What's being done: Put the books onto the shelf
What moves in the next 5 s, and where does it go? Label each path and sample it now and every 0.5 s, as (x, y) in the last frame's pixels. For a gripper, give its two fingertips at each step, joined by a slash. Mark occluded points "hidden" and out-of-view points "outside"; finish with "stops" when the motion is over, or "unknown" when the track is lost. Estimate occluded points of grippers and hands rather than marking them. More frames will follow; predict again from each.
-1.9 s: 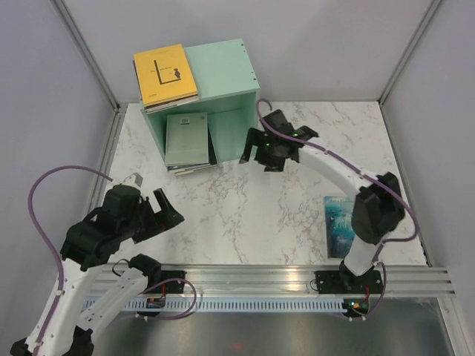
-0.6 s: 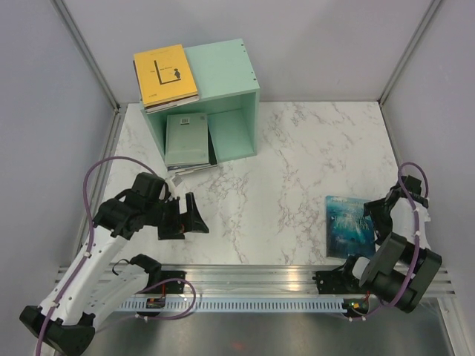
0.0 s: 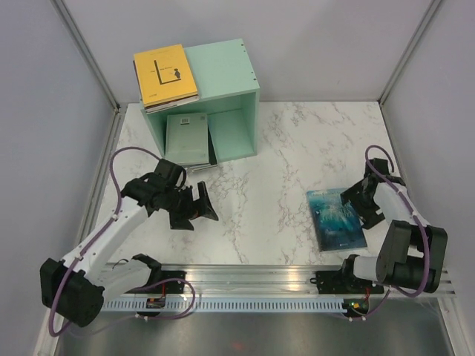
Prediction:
teal blue book: (337, 220) (278, 204) (266, 201) (271, 202) (271, 202) (269, 202) (266, 195) (261, 174) (260, 168) (259, 168) (250, 169)
robot's left gripper: (194, 228)/(217, 219) (215, 222)/(237, 215) (224, 196)/(247, 190) (241, 202)/(262, 200) (255, 213)/(273, 207) (260, 213)/(274, 203) (261, 211)/(265, 208) (258, 187)/(262, 184) (258, 170)/(260, 165) (258, 175)/(259, 170) (249, 180)/(258, 163)
robot's right gripper: (343, 207)/(358, 227) (286, 196)/(297, 216) (303, 184)/(318, 201) (301, 194)/(318, 210) (287, 193)/(295, 204) (284, 204)/(287, 209) (279, 203)/(292, 216) (279, 200)/(287, 214) (282, 183)/(282, 197) (280, 176)/(279, 179) (267, 177)/(267, 180)

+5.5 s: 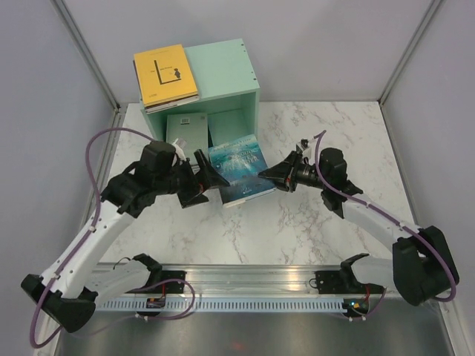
teal blue book: (242, 170) (219, 148) (198, 138) (185, 133) (186, 135) stops
robot's left gripper: (209, 198)/(228, 184) (170, 210)/(194, 195) (160, 212)/(184, 197) (157, 204)/(182, 192) (156, 202)/(182, 190) (157, 206)/(184, 194) (160, 195)/(187, 185) (156, 159)/(185, 153) (149, 179)/(177, 177) (153, 192)/(179, 190) (146, 178)/(170, 174)
robot's right gripper: (260, 175)/(260, 178) (233, 148)/(234, 152) (211, 134)/(213, 137) (197, 132)/(199, 135) (192, 134)/(204, 146) (219, 137)/(237, 147) (250, 157)/(271, 159) (295, 163)/(315, 158) (295, 173)/(315, 171) (284, 173)/(305, 171) (283, 174)/(303, 173)

